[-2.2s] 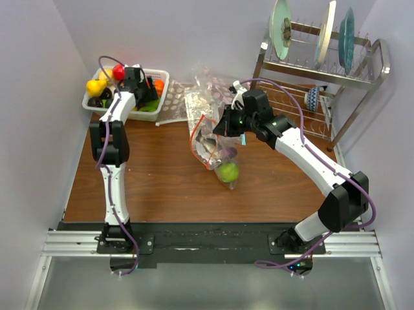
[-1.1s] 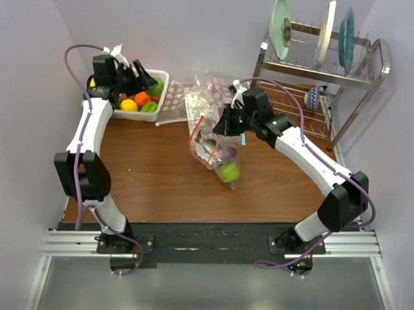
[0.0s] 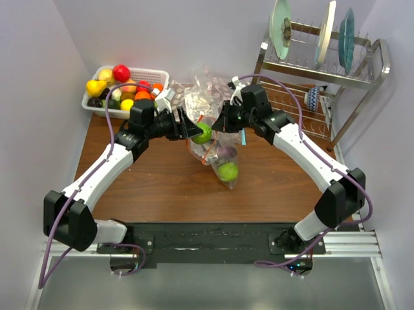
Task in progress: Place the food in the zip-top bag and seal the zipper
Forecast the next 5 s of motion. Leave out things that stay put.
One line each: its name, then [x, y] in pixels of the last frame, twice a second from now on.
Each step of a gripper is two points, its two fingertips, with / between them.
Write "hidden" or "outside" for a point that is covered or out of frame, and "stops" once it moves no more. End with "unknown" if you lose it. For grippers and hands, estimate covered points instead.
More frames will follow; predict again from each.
bumpy green fruit: [201, 133] [208, 137] [222, 147] [229, 152] stops
orange: [142, 99] [142, 99] [142, 99] hidden hidden hidden [142, 99] [143, 98] [142, 94] [135, 74] [156, 82]
purple vegetable: [227, 153] [229, 154] [234, 158] [236, 161] stops
robot's left gripper: [191, 131]/[202, 131] [197, 133]/[209, 133] [200, 131]/[218, 133] [169, 115]/[190, 115] [148, 107]/[171, 104] [137, 99]/[158, 95] [129, 96]/[148, 90] [136, 104]/[153, 98] [137, 104]/[151, 99] [129, 83]/[144, 77] [145, 93]/[159, 86]
robot's right gripper: [213, 127]/[213, 127] [217, 127]/[217, 127] [221, 130]/[221, 130] [222, 132]/[222, 132] [222, 133]/[222, 133] [222, 133]/[222, 133] [221, 134]/[221, 134] [221, 135]/[221, 135] stops

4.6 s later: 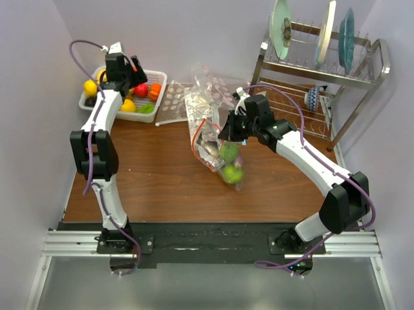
clear bag with orange zipper: [219, 154] [219, 154] [219, 154] [219, 154] [221, 154] [222, 153] [223, 154] [223, 154] [223, 154] [226, 150] [233, 142]
bumpy green fruit: [228, 152] [228, 152] [229, 152] [229, 152] [230, 152] [231, 151] [234, 145] [234, 145] [234, 145] [237, 140] [242, 129]
orange: [135, 71] [159, 83] [175, 95] [188, 109] [208, 129] [214, 145] [220, 153] [220, 153] [220, 153] [229, 152] [245, 151]
green apple: [233, 174] [233, 174] [233, 174] [234, 174] [234, 174] [234, 174] [235, 174] [235, 174] [235, 174] [241, 170] [254, 162]
gray toy fish: [209, 148] [209, 148] [209, 149] [210, 149] [211, 150] [213, 154] [213, 154] [213, 154] [213, 154] [218, 150] [228, 143]
purple vegetable: [237, 161] [237, 161] [237, 162] [237, 162] [238, 162] [238, 162] [240, 160] [240, 160] [240, 160] [245, 154] [255, 143]
clear bag with blue zipper: [208, 118] [208, 118] [208, 118] [208, 118] [208, 118] [208, 118] [208, 118] [208, 118] [208, 118] [204, 119] [195, 122]
robot's left gripper: [129, 82]/[145, 76] [148, 94]/[162, 88] [172, 103]/[185, 99] [185, 116]/[199, 115] [205, 137]/[219, 138] [204, 151]/[222, 152] [204, 137]/[223, 140] [191, 139]/[206, 142] [194, 148]/[194, 148] [204, 123]/[204, 123] [203, 132]/[203, 132]
robot's right gripper: [220, 136]/[220, 136] [218, 137]/[218, 137] [218, 137]/[218, 137] [219, 135]/[219, 135] [221, 133]/[221, 133] [223, 130]/[223, 130] [225, 132]/[225, 132] [225, 132]/[225, 132] [225, 131]/[225, 131] [225, 132]/[225, 132] [229, 114]/[229, 114]

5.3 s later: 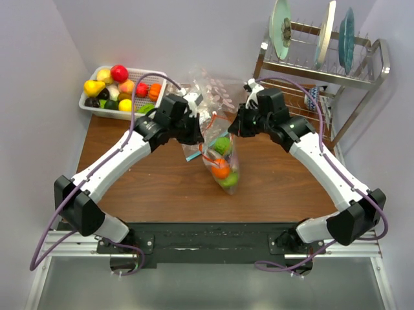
small orange pumpkin: [154, 92] [154, 92] hidden [154, 92] [154, 92] [154, 92] [154, 92] [154, 92] [154, 92] [153, 88] [152, 81]
robot's left gripper: [203, 140]/[203, 140] [183, 137]/[201, 139] [159, 117]/[181, 116] [138, 107]/[159, 101] [130, 93]/[146, 83] [136, 94]/[149, 81] [141, 98]/[150, 83] [142, 98]/[151, 83] [148, 98]/[156, 83] [148, 95]/[155, 83] [140, 79]/[149, 68]

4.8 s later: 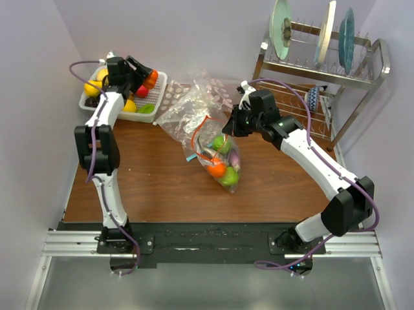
small orange pumpkin: [150, 79] [156, 85] [174, 103] [194, 123] [214, 143] [225, 150] [231, 152] stops
robot's left gripper: [142, 82]/[151, 71] [146, 84]/[154, 74] [186, 108]/[195, 102] [201, 124]/[213, 120] [204, 140]/[219, 138] [203, 129]/[224, 130] [151, 110]/[173, 105] [130, 111]/[148, 103] [122, 98]/[142, 93] [118, 105]/[138, 104] [118, 107]/[137, 106]

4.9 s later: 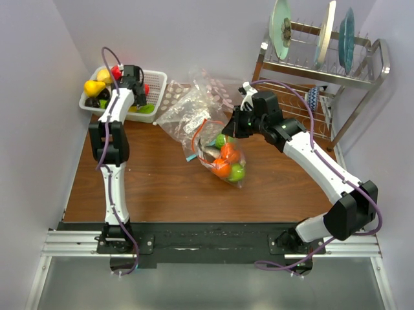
yellow apple: [129, 107] hidden [127, 101] [134, 82] [158, 82] [186, 101] [203, 128] [211, 144] [214, 145] [215, 141] [215, 141]
robot's left gripper: [118, 107]/[137, 105] [118, 109]/[133, 108] [117, 104]/[133, 103] [120, 80]/[137, 77] [144, 79]/[160, 75] [180, 103]/[191, 102] [196, 135]/[207, 135] [202, 143]/[216, 144] [199, 133]/[219, 136] [181, 130]/[202, 133] [163, 125]/[184, 128]

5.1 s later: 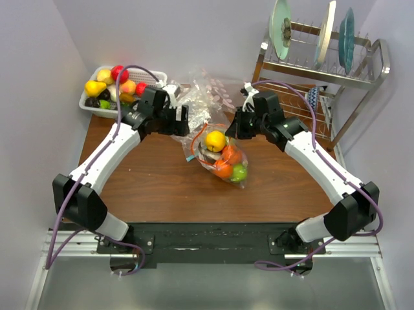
clear bag with orange zipper: [221, 154] [224, 154] [223, 154] [226, 154] [220, 153] [208, 150] [216, 154] [218, 154] [219, 154] [219, 156] [223, 157]
orange: [223, 169] [228, 170] [228, 170] [230, 170] [220, 169] [203, 167] [209, 169] [212, 169] [212, 169] [219, 170] [224, 172]
small orange pumpkin: [232, 155] [235, 155] [235, 155] [236, 154] [228, 154] [214, 154] [223, 161] [224, 160] [225, 159] [230, 158] [235, 159]
yellow apple: [215, 141] [215, 144] [215, 144] [217, 144] [214, 141] [208, 135] [218, 140] [217, 140] [217, 140] [217, 142] [218, 145]
green apple: [238, 173] [243, 171] [243, 171] [245, 170] [232, 172] [209, 174] [218, 179] [219, 179] [221, 179] [232, 178] [239, 177]
gray toy fish: [213, 155] [216, 158] [216, 158] [218, 158] [213, 156] [202, 154] [211, 155] [212, 155] [212, 155] [214, 156] [216, 159]
robot's left gripper: [168, 129]/[188, 132] [184, 143]/[199, 145] [188, 141]/[201, 144] [201, 150]/[201, 150] [200, 146]/[200, 146] [207, 125]/[207, 125] [208, 132]/[208, 132] [208, 132]/[208, 132] [207, 132]/[207, 132] [185, 125]/[199, 126] [137, 90]/[159, 87]
robot's right gripper: [227, 133]/[227, 133] [227, 133]/[227, 133] [227, 133]/[227, 133] [226, 133]/[226, 133] [224, 135]/[224, 135] [217, 132]/[217, 132] [222, 137]/[226, 137] [230, 139]/[238, 138] [231, 140]/[231, 140] [230, 133]/[230, 133] [229, 135]/[229, 135]

